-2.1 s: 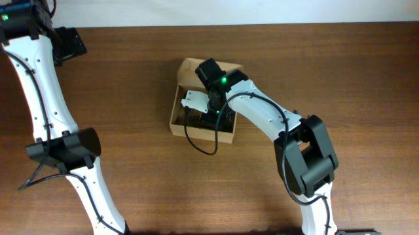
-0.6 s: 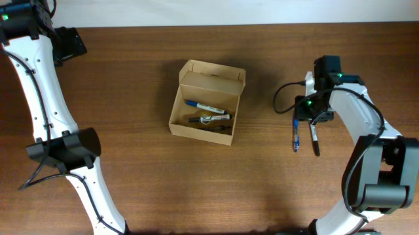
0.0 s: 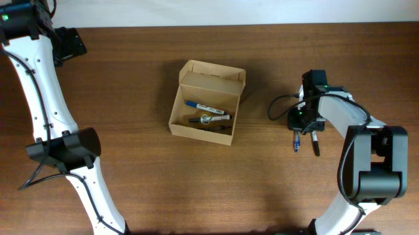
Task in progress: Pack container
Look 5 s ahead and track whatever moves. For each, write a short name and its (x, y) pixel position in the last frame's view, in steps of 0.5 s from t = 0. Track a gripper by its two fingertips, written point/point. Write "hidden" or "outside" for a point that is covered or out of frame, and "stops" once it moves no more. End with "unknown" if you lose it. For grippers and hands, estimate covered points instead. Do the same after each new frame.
blue ballpoint pen: (296, 131) (287, 126) (254, 122) (221, 118) (205, 120) (208, 126) stops
grey marker with black cap: (314, 136) (314, 136) hidden hidden hidden (314, 136) (314, 136) (314, 136) (314, 136) (316, 136) (309, 100)
robot's right gripper: (294, 129)/(299, 129) (292, 107)/(292, 107) (224, 83)/(224, 83) (205, 105)/(205, 105) (201, 127)/(205, 112) (213, 78)/(223, 59) (329, 83)/(347, 82) (314, 126)/(326, 126) (310, 125)/(322, 124) (314, 132)/(315, 132) (307, 99)/(308, 99)

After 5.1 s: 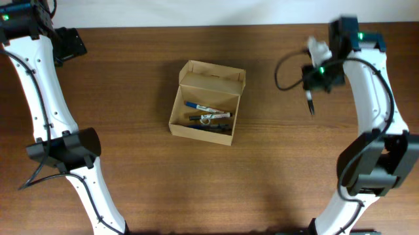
grey marker with black cap: (308, 95) hidden (206, 114) hidden (213, 118) stops
robot's left gripper: (41, 67)/(77, 53) (41, 67)/(77, 53) (41, 67)/(77, 53) (41, 67)/(77, 53) (73, 56)/(94, 45) (137, 61)/(137, 61) (140, 68)/(140, 68) (138, 65)/(141, 64) (161, 80)/(161, 80) (172, 88)/(172, 88) (174, 78)/(174, 78)
robot's right gripper: (305, 87)/(305, 87) (215, 88)/(215, 87) (201, 115)/(201, 115) (200, 127)/(204, 112) (190, 84)/(200, 69) (264, 57)/(264, 57) (256, 97)/(256, 97) (238, 85)/(238, 85) (235, 84)/(235, 84) (231, 85)/(231, 85) (230, 82)/(230, 82)

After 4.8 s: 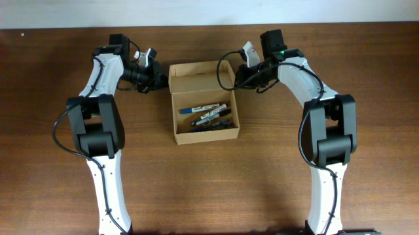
cardboard box with hinged lid: (204, 102) (204, 95) (202, 98) (200, 102) (201, 110) (202, 114) stops
robot's left gripper: (172, 84)/(172, 84) (177, 69)/(177, 69) (176, 46)/(176, 46) (180, 55)/(180, 55) (185, 66)/(185, 66) (177, 59)/(177, 59) (166, 93)/(166, 93) (177, 116)/(177, 116) (178, 121)/(178, 121) (175, 113)/(176, 113) (132, 28)/(136, 29)
robot's right gripper: (231, 85)/(231, 85) (229, 77)/(229, 77) (231, 68)/(231, 68) (233, 58)/(233, 58) (221, 72)/(221, 72) (230, 65)/(230, 65) (252, 81)/(252, 81) (241, 102)/(241, 102) (231, 115)/(231, 115) (233, 99)/(233, 99) (281, 16)/(281, 16)

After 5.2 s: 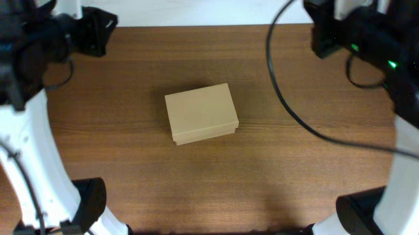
robot's left gripper: (108, 20)/(114, 21) (59, 77)/(70, 78) (67, 162)/(90, 160) (63, 178)/(111, 173) stops
robot's right gripper: (309, 3)/(309, 3) (382, 47)/(382, 47) (372, 152)/(372, 152) (332, 156)/(382, 148) (332, 156)/(382, 148) (332, 166)/(381, 158) (337, 157)/(385, 159) (310, 148)/(350, 149) (300, 152)/(335, 152) (297, 154)/(332, 154) (308, 153)/(343, 157)

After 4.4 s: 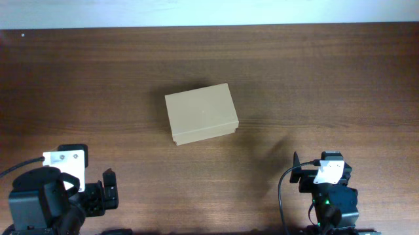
robot's left gripper: (63, 176)/(111, 172) (63, 176)/(111, 172) (63, 176)/(111, 172) (63, 170)/(111, 165) (92, 139)/(133, 141) (114, 141)/(151, 147) (118, 143)/(153, 149) (111, 144)/(147, 147) stops
robot's right gripper: (297, 154)/(331, 154) (308, 153)/(343, 157) stops

